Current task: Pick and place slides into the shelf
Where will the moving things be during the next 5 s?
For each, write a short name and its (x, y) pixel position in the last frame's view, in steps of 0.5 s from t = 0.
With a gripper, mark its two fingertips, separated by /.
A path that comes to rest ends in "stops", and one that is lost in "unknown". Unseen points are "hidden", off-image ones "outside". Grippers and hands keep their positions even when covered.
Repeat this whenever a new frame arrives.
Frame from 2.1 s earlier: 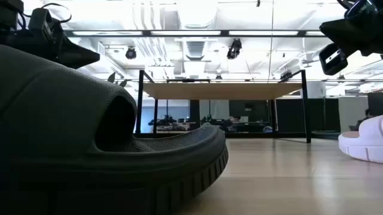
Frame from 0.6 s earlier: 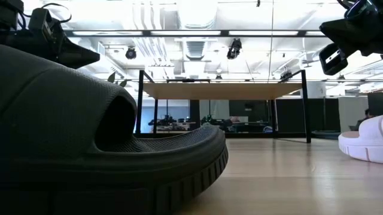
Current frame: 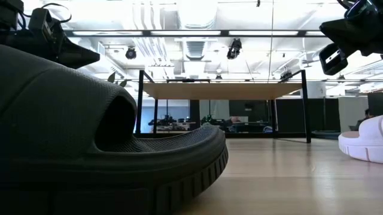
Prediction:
robot's right gripper: (321, 28)/(321, 28) (313, 12)/(313, 12) outside outside outside outside outside outside outside outside outside

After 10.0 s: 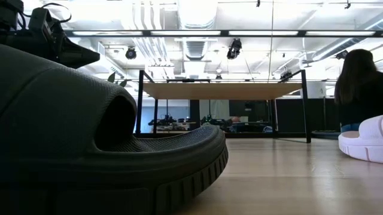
pink slide sandal: hidden hidden (336, 31) (258, 33) (239, 67) (239, 72) (243, 75) (238, 74) (237, 73) (240, 73) (241, 73)
robot's right gripper: outside outside (304, 23)/(304, 23) (240, 38)/(240, 38) (231, 66)/(231, 66) (236, 82)/(236, 82) (237, 84)/(237, 83) (241, 79)/(242, 76) (236, 80)/(236, 77) (232, 80)/(232, 79) (236, 82)/(235, 79)

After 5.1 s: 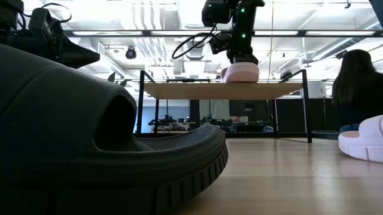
pink slide sandal: (378, 140) (378, 140) (378, 140) (378, 140) (378, 140) (378, 140) (375, 140) (368, 134) (326, 79) (230, 9) (195, 44)
robot's right gripper: (236, 81)/(235, 78) (240, 66)/(239, 62) (291, 37)/(285, 39) outside outside outside outside outside/(378, 115) (326, 56)/(326, 56) (227, 4)/(227, 4) (201, 50)/(201, 50)

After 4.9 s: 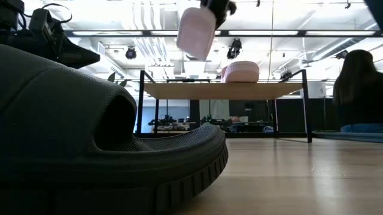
pink slide sandal: (196, 33) (198, 61) (205, 71) (210, 72) stops
robot's right gripper: (203, 42)/(203, 42) (209, 79)/(209, 79) (214, 80)/(215, 80) (216, 75)/(216, 75) (217, 78)/(217, 78) (216, 79)/(218, 76) (218, 67)/(220, 63) (232, 50)/(234, 48) (273, 61)/(273, 61) (271, 82)/(271, 82) (260, 88)/(260, 88)

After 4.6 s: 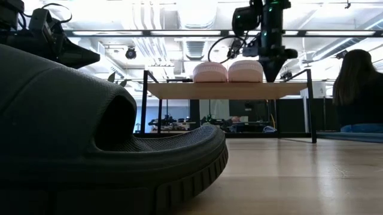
robot's left gripper: (97, 63)/(97, 63) (97, 63)/(97, 63) (97, 63)/(97, 63) (97, 63)/(97, 63) (87, 11)/(86, 10) (91, 22)/(91, 21) (21, 53)/(20, 52) (19, 69)/(12, 62) outside outside outside
robot's right gripper: (269, 85)/(269, 85) (262, 86)/(262, 86) (279, 40)/(279, 40) outside outside (283, 2)/(285, 5) (280, 12)/(282, 15) (286, 8)/(287, 11) (296, 7)/(297, 10) stops

